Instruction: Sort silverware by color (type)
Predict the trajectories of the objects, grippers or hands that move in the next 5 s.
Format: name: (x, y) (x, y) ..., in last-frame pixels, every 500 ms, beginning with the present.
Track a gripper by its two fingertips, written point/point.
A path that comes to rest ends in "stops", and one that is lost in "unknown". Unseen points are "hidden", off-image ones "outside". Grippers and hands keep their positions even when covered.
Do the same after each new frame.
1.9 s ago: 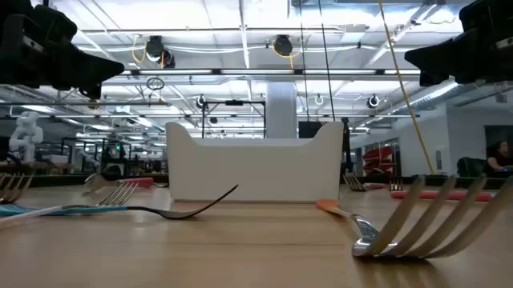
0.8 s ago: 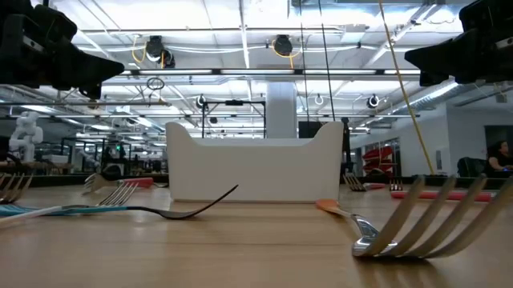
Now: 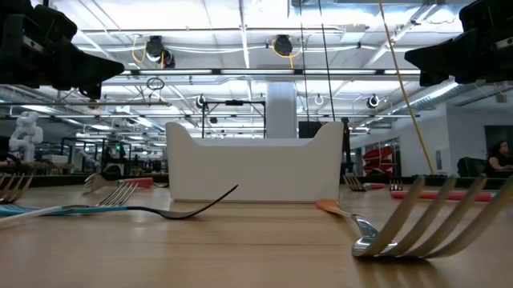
robot's left gripper: (123, 70)/(123, 70) (123, 70)/(123, 70) (123, 70)/(123, 70) (123, 70)/(123, 70) (124, 63)/(124, 63) (124, 47)/(124, 47) (124, 46)/(124, 46) (118, 15)/(118, 15) outside (163, 36)/(163, 36) (193, 29)/(193, 29)
robot's right gripper: (408, 57)/(407, 57) (408, 57)/(407, 57) (408, 57)/(407, 57) (408, 56)/(407, 57) (406, 58)/(406, 58) outside outside (365, 13)/(365, 13) (380, 79)/(380, 79) (387, 99)/(387, 99) (407, 128)/(407, 128)

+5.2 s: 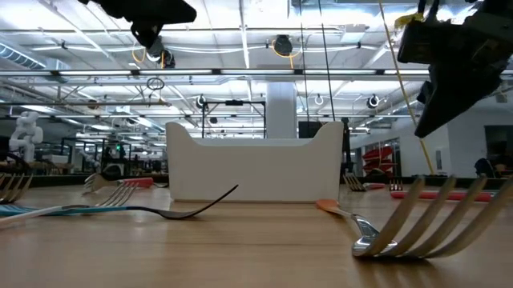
red-handled fork: (463, 196) (463, 196) (463, 196) (462, 196) (457, 196) (447, 180) (436, 153) (425, 123) (406, 77) (362, 39) (348, 31)
robot's left gripper: (196, 14)/(196, 14) (199, 13)/(199, 13) (196, 9)/(196, 9) (197, 10)/(197, 10) (199, 26)/(199, 26) (207, 18)/(207, 18) (211, 9)/(211, 9) (212, 7)/(212, 7) outside (225, 10)/(224, 1) (240, 10)/outside
robot's right gripper: (423, 132)/(423, 133) (466, 155)/(457, 159) (470, 189)/(449, 186) (471, 212)/(461, 207) (460, 208)/(458, 207) (426, 180)/(423, 179) (415, 157)/(412, 157) (424, 116)/(420, 117) (393, 80)/(390, 81) (338, 25)/(337, 27) (321, 18)/(319, 20)

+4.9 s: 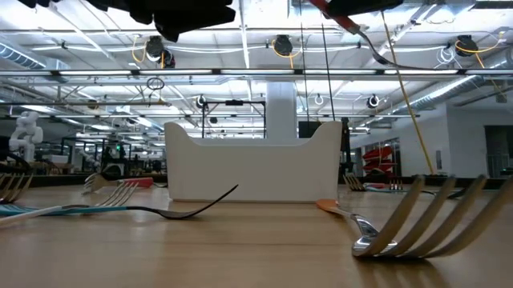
red-handled fork: (354, 30) (322, 38) (289, 54) (289, 54) (289, 54) (290, 53) (291, 49) (295, 43) (302, 34) (306, 35) (309, 42)
robot's left gripper: (236, 14)/outside (246, 3)/outside (245, 11)/outside (243, 13)/outside (242, 7)/(239, 2) (242, 7)/(240, 2) (250, 9)/(250, 4) outside outside (258, 1)/outside (256, 11)/outside
robot's right gripper: (327, 17)/(326, 19) (298, 28)/(298, 29) (269, 41)/(270, 42) (268, 41)/(268, 42) (268, 40)/(268, 42) (268, 39)/(269, 41) (294, 29)/(292, 30) (293, 29)/(294, 35) (292, 32)/(292, 38) (291, 45)/(291, 46) (298, 47)/(298, 48)

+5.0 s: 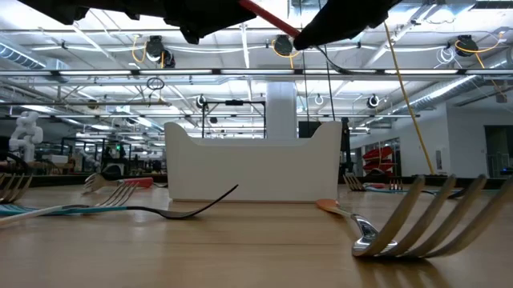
red-handled fork: (309, 42) (319, 44) (317, 51) (313, 64) (307, 76) (300, 83) (294, 84) (290, 84) (287, 82) (284, 80) (271, 82)
robot's left gripper: (256, 11)/outside (240, 19)/(246, 1) (218, 54)/(224, 40) (216, 65)/(222, 52) (223, 61)/(232, 47) (225, 85)/(232, 72) (230, 86)/(238, 78) (244, 78)/(252, 69) (250, 71)/(253, 58) (202, 69)/(198, 65) (178, 85)/(176, 81)
robot's right gripper: (298, 47)/(298, 48) (314, 48)/(313, 49) (312, 58)/(312, 59) (308, 71)/(308, 72) (302, 84)/(302, 85) (291, 85)/(292, 86) (287, 87)/(287, 88) (287, 88)/(287, 88) (292, 94)/(293, 94) (285, 87)/(285, 87) (260, 59)/(261, 60)

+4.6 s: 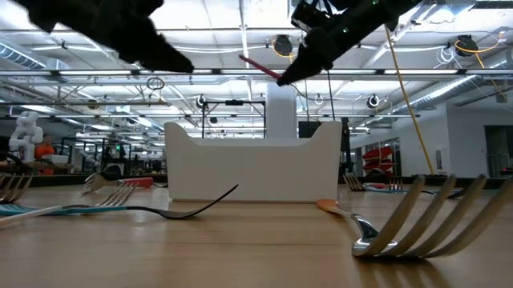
red-handled fork: (283, 80) (268, 83) (256, 86) hidden hidden hidden hidden hidden hidden hidden hidden
robot's left gripper: (192, 73)/(189, 69) (178, 84)/(177, 80) (177, 86)/(176, 81) (177, 86)/(177, 81) (175, 82)/(174, 75) (175, 83)/(174, 77) (174, 84)/(173, 78) (175, 82)/(174, 75) (175, 82)/(174, 75) (175, 83)/(174, 76) (173, 88)/(172, 81)
robot's right gripper: (278, 80)/(279, 80) (256, 63)/(256, 64) (254, 105)/(254, 106) (253, 134)/(254, 135) (255, 158)/(256, 157) (258, 155)/(259, 155) (266, 152)/(266, 151) (270, 160)/(270, 159) (269, 160)/(270, 159) (263, 128)/(265, 128) (313, 99)/(313, 101)

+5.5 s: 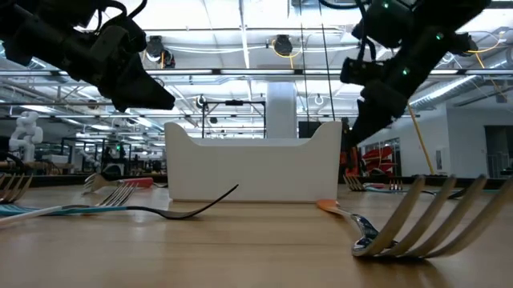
red-handled fork: (366, 186) (366, 186) (365, 185) (361, 180) (357, 163) (353, 145) (341, 117) (318, 70) (295, 40) (280, 35) (278, 31)
robot's left gripper: (175, 106)/(175, 101) (178, 104)/(178, 98) (178, 104)/(178, 98) (178, 104)/(178, 99) (178, 104)/(178, 98) (178, 103)/(178, 98) (181, 97)/(181, 91) (186, 85)/(186, 79) (207, 73)/(208, 68) (248, 73)/(254, 81) (262, 78)/(266, 86)
robot's right gripper: (349, 146)/(351, 146) (354, 165)/(355, 163) (350, 180)/(351, 175) (350, 176)/(350, 176) (345, 161)/(345, 160) (338, 122)/(338, 122) (331, 75)/(331, 75) (320, 21)/(320, 21) outside outside outside

